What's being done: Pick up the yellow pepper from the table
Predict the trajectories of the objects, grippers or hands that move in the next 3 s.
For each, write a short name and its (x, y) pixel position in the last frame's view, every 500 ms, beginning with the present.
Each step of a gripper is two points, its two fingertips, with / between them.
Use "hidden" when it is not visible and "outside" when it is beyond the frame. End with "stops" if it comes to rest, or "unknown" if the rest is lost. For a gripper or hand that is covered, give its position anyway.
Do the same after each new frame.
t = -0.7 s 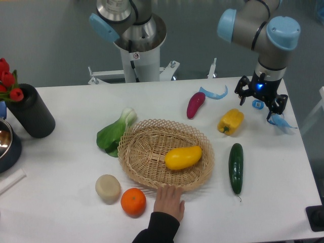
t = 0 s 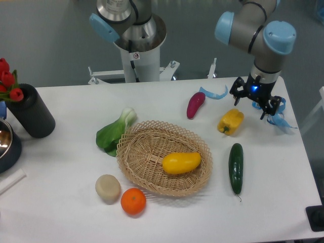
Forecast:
yellow bell pepper: (231, 121) (231, 121) (231, 121) (231, 121) (232, 121) (245, 117) (257, 113)
gripper: (262, 117)/(238, 105) (246, 118)/(224, 105) (246, 122)/(224, 110) (241, 126)/(220, 113) (234, 125)/(226, 120) (249, 122)/(241, 117) (267, 117)/(258, 112)

